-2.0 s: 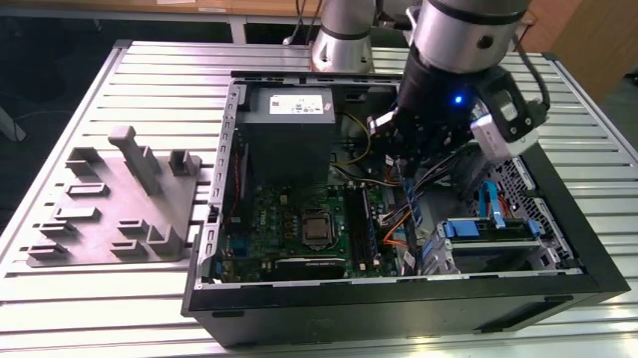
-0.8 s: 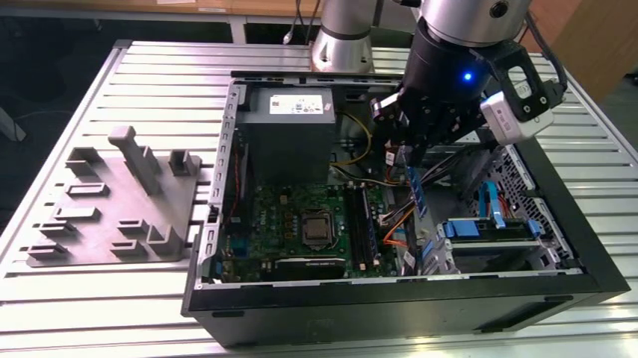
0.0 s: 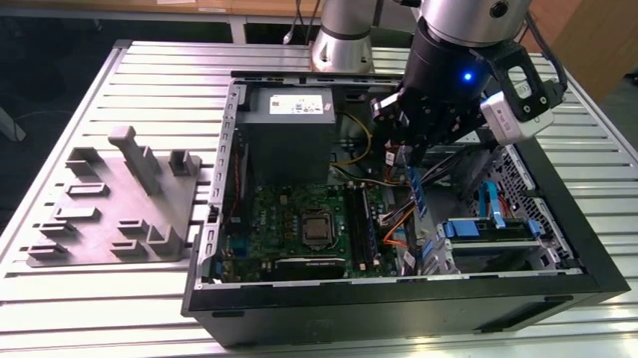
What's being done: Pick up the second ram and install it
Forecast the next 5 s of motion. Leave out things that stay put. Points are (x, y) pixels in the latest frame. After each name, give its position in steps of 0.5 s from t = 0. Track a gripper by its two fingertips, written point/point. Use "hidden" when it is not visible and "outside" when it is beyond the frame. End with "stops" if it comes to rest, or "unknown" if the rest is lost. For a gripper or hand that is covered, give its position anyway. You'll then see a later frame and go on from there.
blue RAM stick: (416, 187) (416, 187) (416, 186) (416, 186) (413, 187) (409, 187) (405, 188) (401, 189) (397, 189) (392, 189) (389, 190)
gripper: (413, 166)/(412, 166) (414, 165)/(413, 165) (414, 165)/(413, 165) (414, 165)/(412, 165) (413, 165)/(411, 165) (408, 166)/(408, 166) (402, 167)/(401, 167) (399, 167)/(398, 167) (394, 168)/(393, 168) (389, 168)/(388, 168) (385, 169)/(384, 169)

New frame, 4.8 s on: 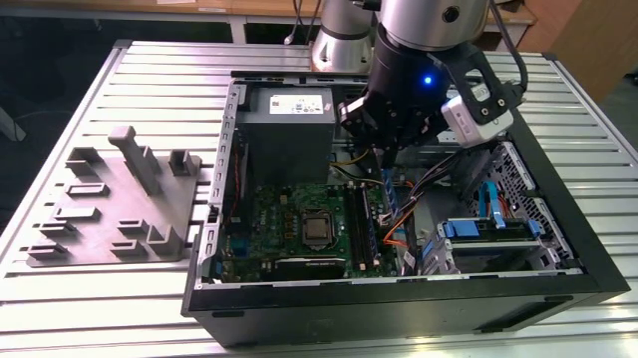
blue RAM stick: (390, 190) (388, 191) (387, 192) (386, 194) (384, 197) (383, 199) (382, 201) (379, 203) (377, 206) stops
gripper: (387, 169)/(385, 169) (384, 170)/(383, 170) (384, 170)/(382, 170) (383, 172)/(382, 173) (382, 176)/(381, 176) (381, 179)/(380, 179) (380, 180)/(379, 180) (377, 182)/(376, 182) (375, 185)/(373, 185) stops

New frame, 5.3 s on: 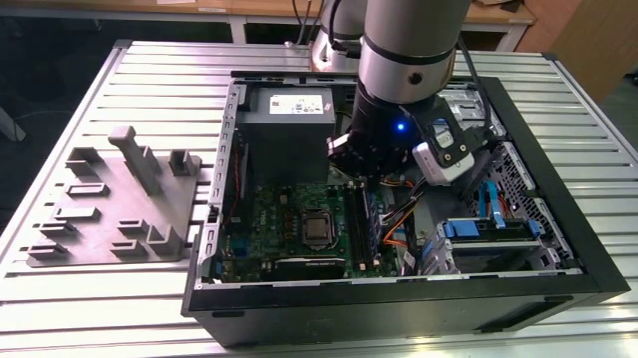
blue RAM stick: (375, 211) (374, 213) (374, 215) (373, 216) (372, 217) (371, 218) stops
gripper: (372, 192)/(371, 192) (371, 195)/(371, 195) (371, 195)/(371, 195) (371, 198)/(370, 198) (370, 200)/(369, 200) (370, 201)/(369, 201) (368, 201)/(367, 201) (367, 203)/(366, 203) stops

